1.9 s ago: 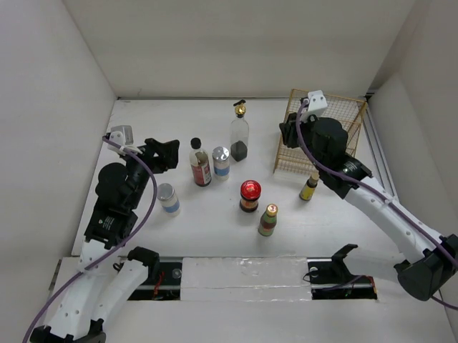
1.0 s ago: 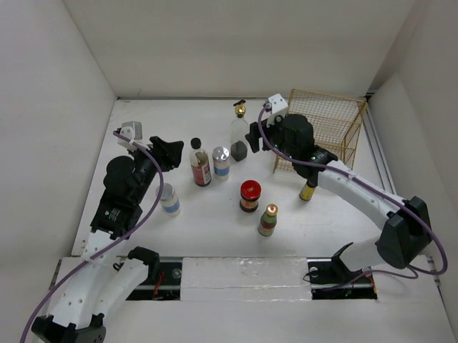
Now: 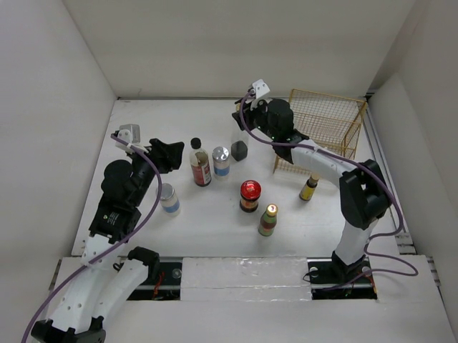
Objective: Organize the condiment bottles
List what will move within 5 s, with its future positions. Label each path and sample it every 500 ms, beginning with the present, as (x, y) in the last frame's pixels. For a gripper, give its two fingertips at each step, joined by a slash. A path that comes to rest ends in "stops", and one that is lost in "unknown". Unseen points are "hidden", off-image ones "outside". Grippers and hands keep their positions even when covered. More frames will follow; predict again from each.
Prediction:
clear glass bottle with gold pourer: (240, 134) (238, 122) (282, 78) (310, 74) (315, 78) (319, 75) (314, 91) (310, 108) (308, 112) stops
robot's right gripper: (233, 114)/(240, 109) (233, 99)/(239, 96) (283, 42)/(293, 41) (319, 33)/(330, 34) (320, 43)/(329, 44) (327, 38)/(337, 39) (318, 62)/(327, 63) (312, 83)/(321, 84) (310, 84)/(323, 86) (319, 65)/(341, 69) (276, 149)/(292, 140)

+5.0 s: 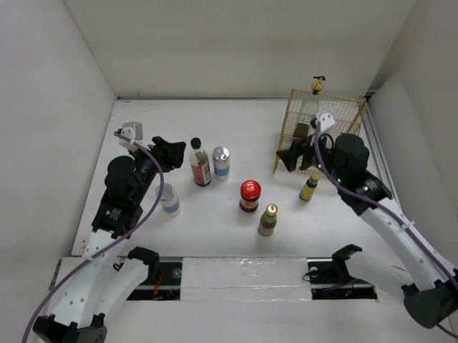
green-label sauce bottle with yellow cap: (268, 221) (268, 221) (268, 220) (269, 218) (289, 160) (339, 115) (344, 104) (339, 111) (333, 126) (331, 127) (329, 129)
robot's right gripper: (276, 150)/(292, 140) (269, 216)/(279, 197) (262, 219)/(272, 204) (265, 206)/(272, 199) (287, 146)/(298, 142) (339, 87)/(351, 87) (351, 69)/(362, 70) (346, 79)/(356, 80) (335, 109)/(344, 110) (331, 108)/(345, 111) (327, 89)/(328, 89)

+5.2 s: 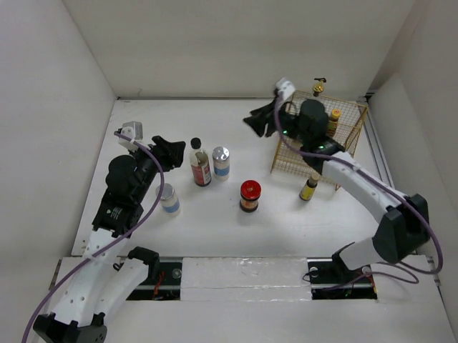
red-label bottle with black cap: (200, 164) (199, 163) (196, 162) (204, 139) (259, 100) (296, 97) (302, 109) (301, 127) (299, 132) stops
robot's right gripper: (245, 117)/(251, 111) (198, 150)/(206, 134) (188, 149)/(193, 141) (186, 131)/(190, 125) (265, 60)/(274, 55) (300, 73)/(309, 72) (304, 81)/(313, 80) (303, 101)/(312, 100) (302, 108)/(310, 107) (296, 109)/(304, 108) (292, 106)/(309, 104)

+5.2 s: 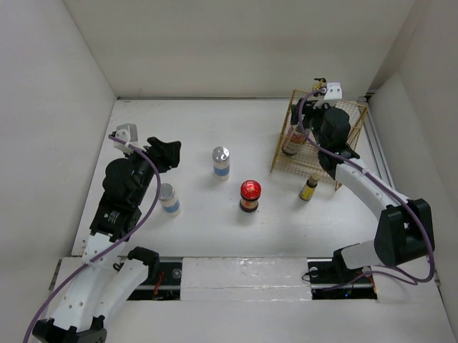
sauce jar with red lid: (250, 196) (250, 196) (250, 196) (250, 196) (249, 196) (257, 182) (309, 140) (332, 124) (325, 125) (320, 133) (316, 145)
robot's right gripper: (292, 105)/(311, 103) (301, 97)/(326, 97) (260, 151)/(275, 142) (244, 206)/(260, 188) (241, 200)/(257, 185) (249, 188)/(263, 176) (301, 131)/(322, 128) (327, 114)/(348, 115) (322, 111)/(342, 111) (315, 123)/(334, 123) (311, 134)/(329, 134)

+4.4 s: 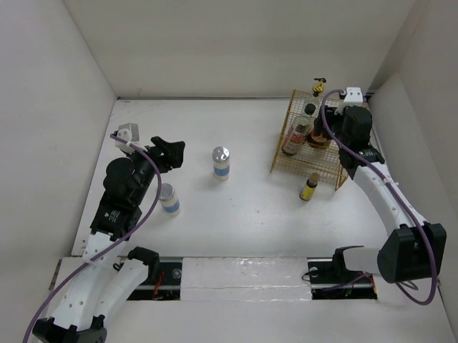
sauce jar with red lid: (321, 131) (317, 142) stops
blue-label shaker with silver lid: (221, 163) (221, 163) (221, 163) (221, 163) (221, 163) (221, 163) (243, 151) (281, 140) (295, 143) (292, 150) (291, 153)
robot's right gripper: (317, 119)/(336, 120) (311, 133)/(329, 133) (311, 134)/(330, 135) (323, 114)/(338, 115) (241, 157)/(258, 146) (216, 162)/(231, 148) (222, 162)/(234, 152) (285, 130)/(302, 124) (292, 138)/(309, 135) (284, 144)/(300, 142) (283, 144)/(299, 142)

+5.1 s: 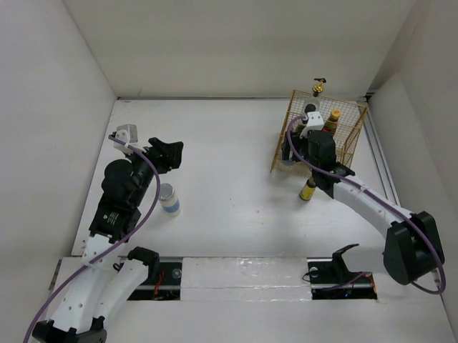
blue-label shaker with silver lid: (168, 199) (168, 199) (168, 199) (167, 199) (172, 200) (228, 180) (286, 160) (323, 148) (315, 156) stops
robot's left gripper: (162, 145)/(181, 142) (163, 144)/(179, 142) (146, 146)/(167, 140) (136, 149)/(157, 141) (137, 149)/(158, 140) (150, 147)/(171, 141) stops
robot's right gripper: (282, 144)/(300, 142) (283, 134)/(286, 133) (194, 195)/(202, 174) (168, 207)/(172, 184) (162, 202)/(166, 187) (275, 121)/(293, 111) (322, 128)/(342, 129) (317, 131)/(335, 132) (308, 146)/(324, 147) (310, 141)/(333, 144) (311, 170)/(333, 171)

